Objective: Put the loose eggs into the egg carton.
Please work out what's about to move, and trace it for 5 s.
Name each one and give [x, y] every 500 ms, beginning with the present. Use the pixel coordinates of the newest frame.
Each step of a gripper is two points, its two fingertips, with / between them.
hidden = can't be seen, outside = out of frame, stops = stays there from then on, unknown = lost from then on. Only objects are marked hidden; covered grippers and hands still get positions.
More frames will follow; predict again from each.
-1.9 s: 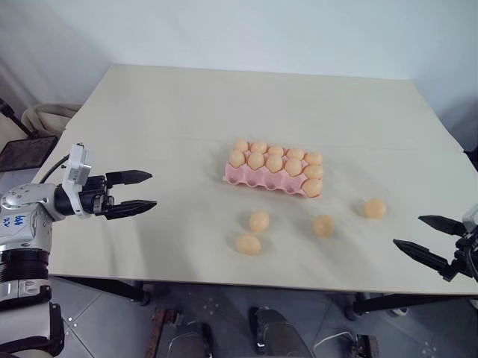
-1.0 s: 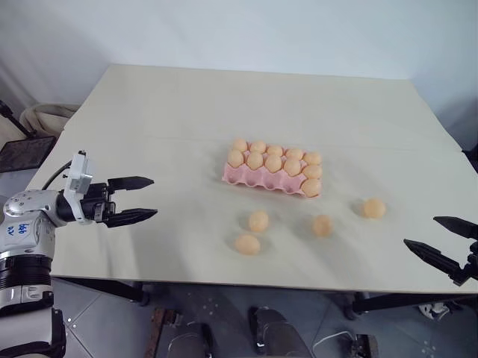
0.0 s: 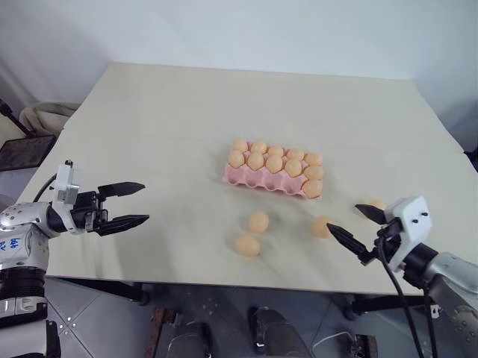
light brown egg: [323, 227] [321, 226] [325, 225] [310, 182] [293, 173] [291, 178] [291, 183] stops
light brown egg: [375, 209] hidden [374, 208] hidden hidden hidden hidden [372, 209] [370, 211] [354, 200] [321, 185]
left gripper: [146, 186]/[149, 216] [151, 190]/[155, 221] [154, 190]/[158, 222] [156, 187]/[160, 220] [156, 179]/[161, 213] [157, 172]/[163, 208] [158, 167]/[165, 203] [164, 167]/[170, 202] stops
right gripper: [355, 205]/[326, 224] [339, 211]/[313, 227] [334, 219]/[314, 228] [318, 178]/[298, 187] [302, 168]/[281, 179] [301, 167]/[278, 182] [307, 163]/[283, 182] [391, 177]/[360, 191] [400, 190]/[369, 196] [366, 189]/[339, 195] [330, 176]/[307, 183]

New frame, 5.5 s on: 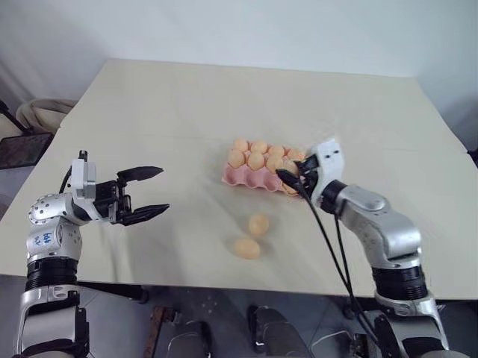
light brown egg: [288, 170] [275, 176] [273, 181] [272, 181] [271, 181] [274, 181] stops
left gripper: [164, 170]/[170, 205] [162, 172]/[169, 208] [160, 172]/[168, 207] [156, 171]/[167, 204] [157, 181]/[174, 210] [183, 195]/[205, 221] [208, 209]/[237, 233] [230, 219]/[255, 244] [245, 225]/[267, 251] [250, 229]/[267, 250] [256, 233]/[269, 250]
right gripper: [294, 162]/[276, 170] [279, 163]/[259, 176] [287, 150]/[264, 171] [342, 189]/[323, 217] [344, 203]/[332, 238] [342, 211]/[335, 247] [341, 219]/[338, 257] [340, 220]/[335, 256] [338, 221]/[331, 256] stops

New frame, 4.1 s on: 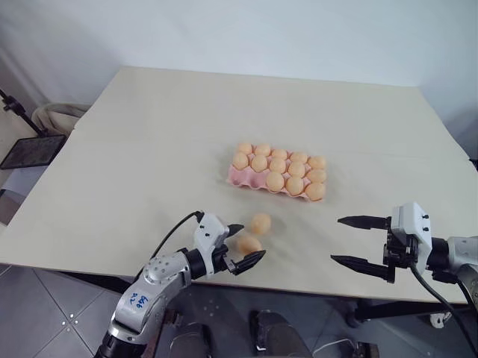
light brown egg: [249, 245] [251, 245] [253, 244] [253, 218] [253, 190] [253, 172] [244, 177] [245, 177] [246, 177] [247, 177] [257, 175]
left gripper: [244, 226]/[266, 251] [251, 230]/[268, 250] [258, 233]/[270, 250] [255, 207]/[269, 223] [253, 178]/[271, 194] [255, 160]/[277, 177] [237, 161]/[260, 182] [216, 160]/[240, 174] [234, 163]/[252, 174] [249, 166]/[259, 173] [260, 164]/[269, 171]

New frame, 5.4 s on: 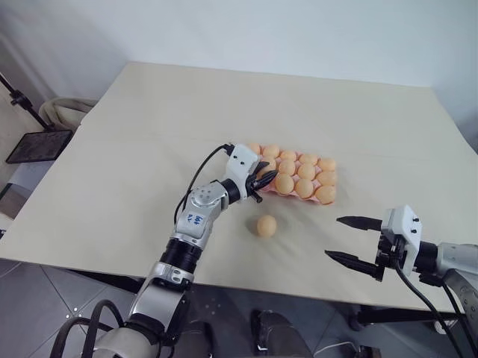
light brown egg: [267, 226] [265, 226] [263, 225] [263, 225] [265, 226] [265, 225] [260, 216] [249, 178] [243, 172] [243, 178] [245, 179]
left gripper: [270, 163]/[278, 171] [251, 179]/[264, 193] [233, 195]/[251, 215] [215, 214]/[235, 242] [240, 210]/[258, 239] [257, 205]/[275, 233] [259, 201]/[272, 220] [247, 168]/[261, 179] [243, 160]/[255, 171] [240, 159]/[260, 179] [195, 159]/[211, 183]
right gripper: [336, 219]/[324, 251] [341, 220]/[329, 252] [346, 220]/[334, 253] [350, 219]/[338, 253] [345, 216]/[334, 249] [344, 216]/[331, 248] [343, 216]/[330, 248] stops

